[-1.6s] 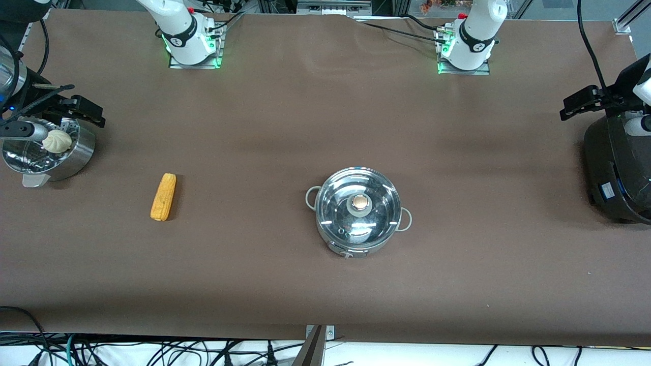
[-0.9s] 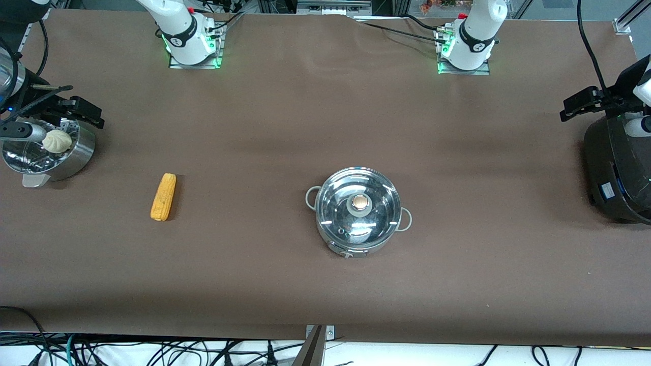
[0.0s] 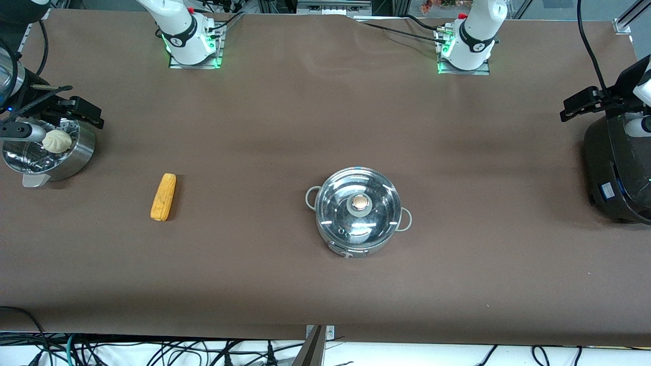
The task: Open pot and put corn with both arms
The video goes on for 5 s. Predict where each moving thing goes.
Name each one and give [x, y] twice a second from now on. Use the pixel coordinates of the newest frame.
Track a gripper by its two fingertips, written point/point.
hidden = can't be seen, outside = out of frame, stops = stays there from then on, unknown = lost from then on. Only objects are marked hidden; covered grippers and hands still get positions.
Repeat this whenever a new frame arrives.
robot's left gripper: [563, 117]/[605, 115] [563, 117]/[605, 115] [563, 117]/[605, 115] [563, 117]/[605, 115] [563, 117]/[605, 115] [563, 117]/[605, 115] [563, 117]/[605, 115] [554, 120]/[596, 119] [525, 130]/[566, 133] [474, 126]/[514, 128] [424, 151]/[460, 149]
robot's right gripper: [60, 123]/[100, 125] [60, 123]/[100, 125] [60, 123]/[100, 125] [59, 124]/[98, 127] [72, 134]/[109, 137] [88, 155]/[123, 158] [113, 186]/[144, 188] [135, 200]/[162, 203] [141, 199]/[167, 201] [145, 195]/[171, 198] [148, 194]/[173, 196]

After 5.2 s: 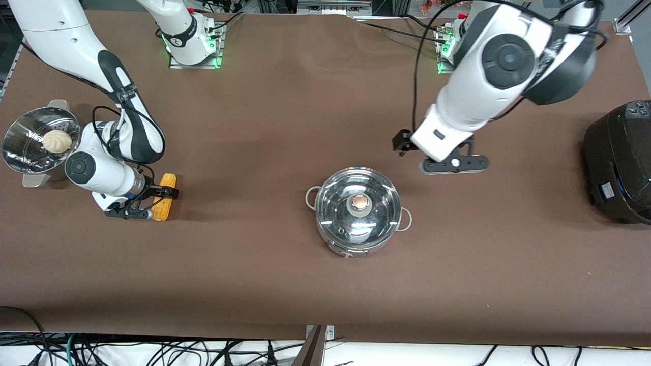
yellow corn cob: [164, 197] [164, 197] [163, 196] [152, 196] [141, 195] [128, 192] [129, 184] [153, 181] [168, 179] [186, 178] [199, 179]
glass pot lid with knob: [358, 206] [358, 206] [358, 206] [358, 206] [358, 206] [358, 206] [358, 206] [358, 206] [358, 206] [358, 206] [376, 200]
robot's left gripper: [401, 152]/[437, 150] [362, 161]/[397, 159] [344, 186]/[377, 185] [342, 194]/[374, 195] [344, 197]/[374, 199] [348, 199]/[374, 202] [349, 200]/[373, 202] [350, 202]/[370, 204] [351, 202]/[368, 203] [351, 201]/[368, 203] [365, 190]/[383, 192]
robot's right gripper: [148, 194]/[174, 196] [151, 194]/[172, 196] [157, 194]/[169, 195] [157, 196]/[165, 196] [143, 199]/[152, 199] [127, 190]/[137, 190] [117, 181]/[128, 181] [161, 177]/[172, 177] [164, 176]/[175, 177] [181, 174]/[192, 175] [194, 176]/[205, 177]

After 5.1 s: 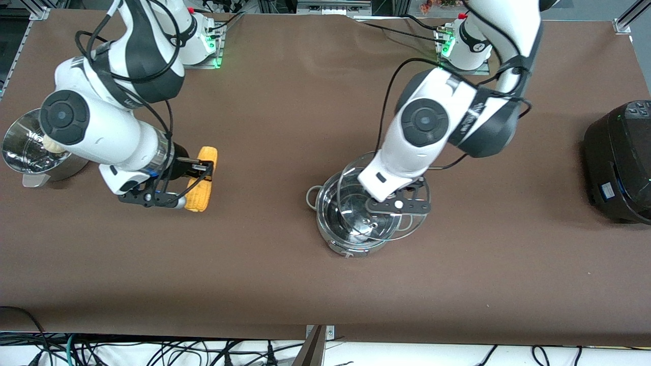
yellow corn cob: [201, 179] [278, 182] [321, 197] [342, 203] [346, 203] [353, 201] [358, 203] stops
glass pot lid with knob: [382, 197] [437, 196] [475, 183] [500, 189] [501, 199] [501, 205] stops
robot's left gripper: [375, 189]/[393, 190] [434, 190]/[452, 192] [474, 176]/[492, 180] [500, 183]/[517, 188] [508, 194]/[523, 199] [502, 199]/[516, 205] [498, 197]/[519, 206] [499, 188]/[526, 199] [520, 171]/[552, 183] [544, 142]/[580, 155] [568, 107]/[611, 118]
robot's right gripper: [197, 176]/[208, 178] [275, 178]/[286, 179] [319, 194]/[330, 196] [338, 202]/[348, 203] [337, 204]/[347, 203] [349, 199]/[359, 198] [354, 202]/[364, 200] [354, 205]/[363, 203] [345, 205]/[371, 200] [326, 206]/[357, 201] [255, 204]/[291, 203]

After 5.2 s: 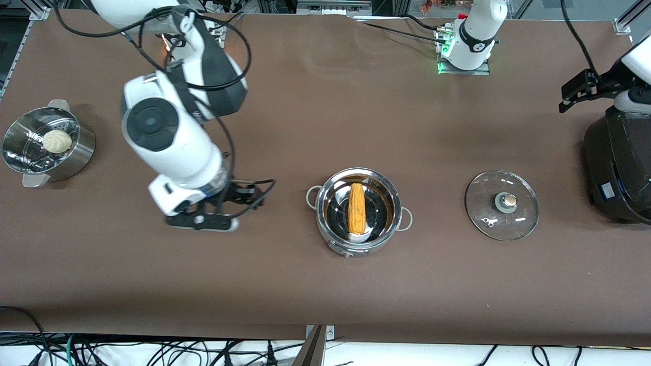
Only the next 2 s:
robot's left gripper: [561, 110]/[605, 115] [562, 125]/[604, 123] stops
robot's right gripper: [217, 203]/[254, 206] [111, 195]/[151, 201] [32, 178]/[73, 187] [38, 126]/[77, 128] [39, 115]/[80, 115]

